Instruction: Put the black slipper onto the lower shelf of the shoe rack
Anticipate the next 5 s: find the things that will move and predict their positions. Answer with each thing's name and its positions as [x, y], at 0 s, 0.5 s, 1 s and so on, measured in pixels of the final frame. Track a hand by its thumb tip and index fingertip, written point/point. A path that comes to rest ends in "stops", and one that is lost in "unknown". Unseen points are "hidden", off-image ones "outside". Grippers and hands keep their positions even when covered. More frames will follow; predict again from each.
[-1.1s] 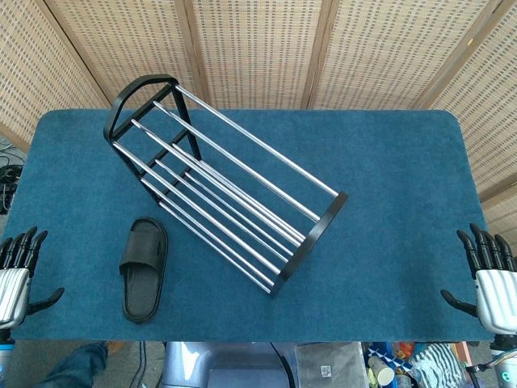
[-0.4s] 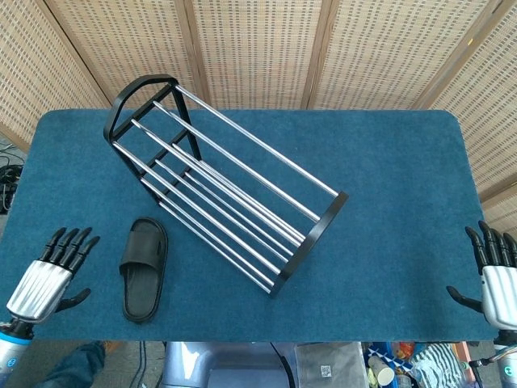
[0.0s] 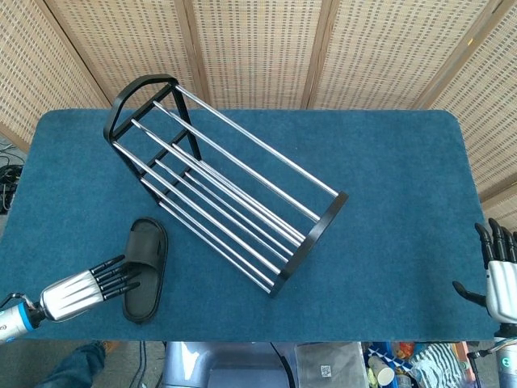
black slipper: [144, 270] [144, 270] [143, 268] [142, 268] [158, 270] [185, 264] [217, 248] [246, 249] [263, 253] [268, 257] [268, 258]
left robot hand: [115, 278]/[124, 256] [143, 280]/[167, 268] [149, 285]/[169, 279] [149, 291]/[166, 286] [158, 301]/[176, 302] [181, 296]/[199, 302] [213, 278]/[229, 285] [241, 279]/[255, 287] [256, 283]/[270, 294] [260, 288]/[278, 308] [249, 288]/[269, 303]
right robot hand: [453, 282]/[476, 224] [464, 276]/[490, 220] [470, 275]/[501, 218] [468, 276]/[497, 219] [464, 278]/[492, 220] [467, 275]/[496, 219] [477, 271]/[509, 227] [486, 269]/[514, 253] [492, 269]/[515, 259] [495, 269]/[515, 259] [489, 270]/[515, 258]

